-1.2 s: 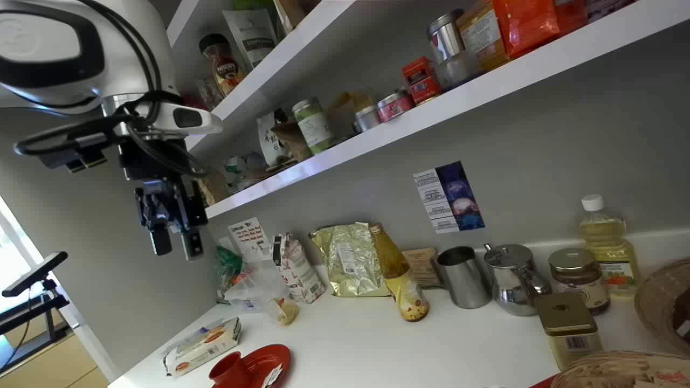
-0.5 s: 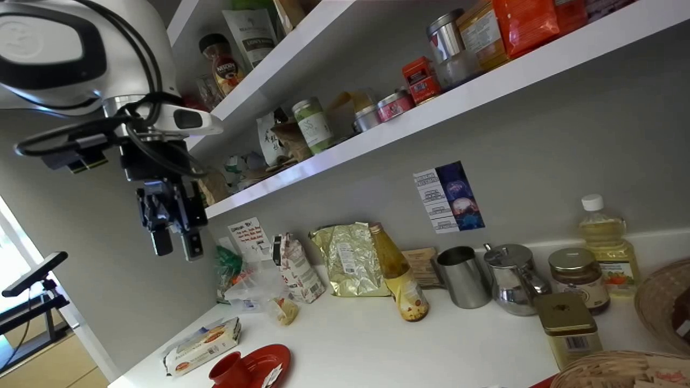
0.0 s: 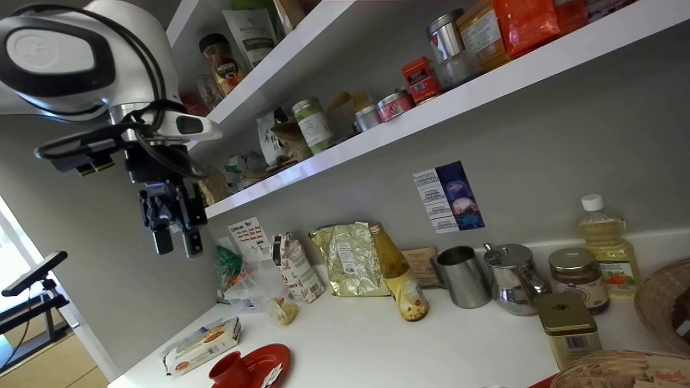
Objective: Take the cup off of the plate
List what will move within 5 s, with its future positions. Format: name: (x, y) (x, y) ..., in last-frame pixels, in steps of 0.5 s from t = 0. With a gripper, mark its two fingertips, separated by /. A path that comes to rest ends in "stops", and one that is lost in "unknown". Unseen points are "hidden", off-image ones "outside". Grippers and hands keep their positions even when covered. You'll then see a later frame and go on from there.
gripper: (195, 259)/(169, 256) (193, 258)/(166, 258) (222, 241)/(204, 242) (231, 246)/(216, 252) (238, 252)/(225, 260) (249, 245)/(235, 253) (223, 284)/(206, 294) (216, 321)/(194, 337) (222, 319)/(201, 334) (236, 309)/(217, 319) (234, 338)/(213, 348)

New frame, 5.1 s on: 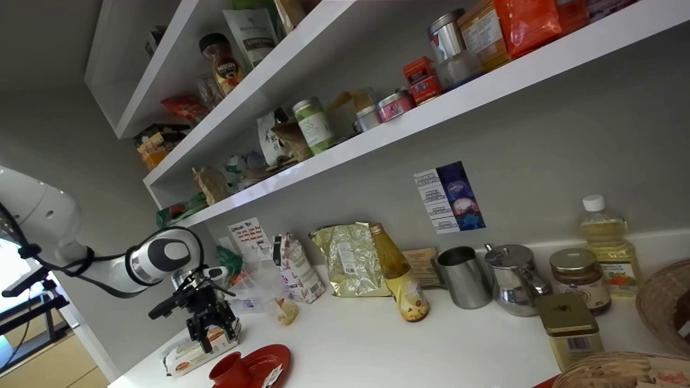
red cup: (232, 373) (232, 373) (232, 373) (232, 373) (232, 373) (230, 373) (228, 369) (224, 358) (217, 354) (199, 366) (187, 374)
gripper: (233, 342)/(211, 352) (240, 347)/(218, 357) (247, 348)/(226, 357) (254, 359)/(231, 369) (250, 368)/(233, 377) (245, 370)/(241, 372) (235, 362)/(233, 363) (230, 346)/(228, 347) (224, 344)/(222, 345) (200, 360)/(198, 361) (201, 359)/(194, 364)

